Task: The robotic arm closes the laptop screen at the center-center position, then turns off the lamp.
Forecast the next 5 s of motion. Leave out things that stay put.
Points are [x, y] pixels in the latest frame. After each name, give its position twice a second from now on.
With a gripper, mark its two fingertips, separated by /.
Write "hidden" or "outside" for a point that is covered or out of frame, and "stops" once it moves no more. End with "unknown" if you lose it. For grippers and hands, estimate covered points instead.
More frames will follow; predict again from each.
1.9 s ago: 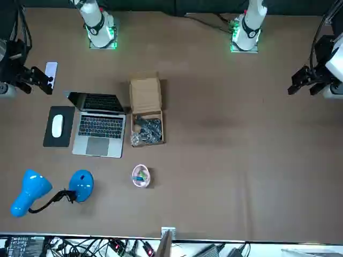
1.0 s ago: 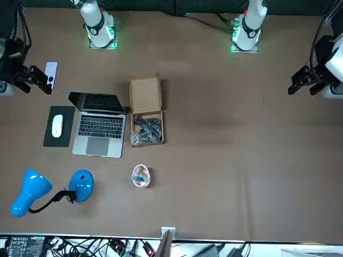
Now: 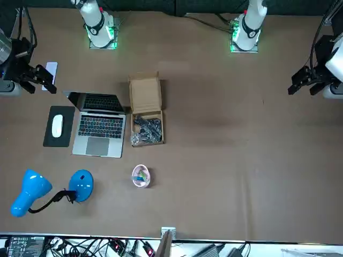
left gripper: [33, 93]/[55, 93] [37, 90]/[58, 90] [46, 70]/[67, 70] [62, 60]/[78, 61] [73, 65]/[81, 65] [80, 73]/[85, 74] [85, 78]/[89, 79] [88, 84]/[92, 84] [89, 89]/[93, 90] [89, 93]/[93, 94] [89, 101]/[93, 101]

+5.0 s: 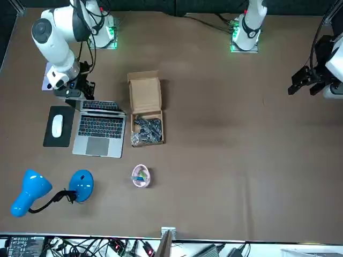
left gripper: [89, 101]/[93, 101] [88, 114]/[92, 115] [88, 129]/[92, 129] [90, 138]/[94, 138] [93, 145]/[96, 146] [91, 147]/[95, 148] [89, 150]/[93, 150] [87, 149]/[91, 149] [88, 145]/[92, 145] [92, 142]/[96, 143] [94, 142]/[98, 143]

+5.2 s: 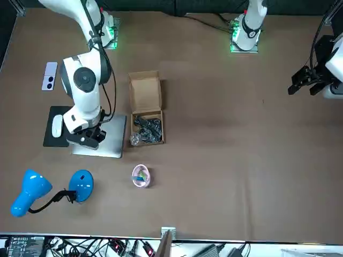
left gripper: [94, 142]/[98, 143] [92, 149]/[95, 151] [90, 154]/[93, 155] [90, 158]/[93, 160] [89, 164]/[92, 166] [87, 169]/[91, 170] [87, 171]/[90, 173] [87, 173]/[90, 175] stops

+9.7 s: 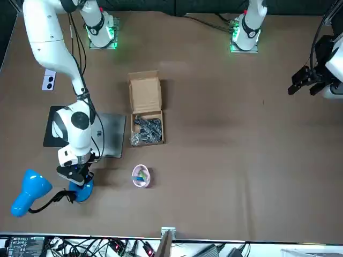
left gripper: [83, 180]/[86, 182] [85, 178]/[88, 179] [87, 176]/[90, 178] [90, 173]/[93, 174] [85, 154]/[92, 156] [74, 129]/[88, 131] [63, 104]/[83, 106] [43, 95]/[65, 97] [30, 93]/[52, 95] [28, 95]/[49, 97] [29, 95]/[51, 97]

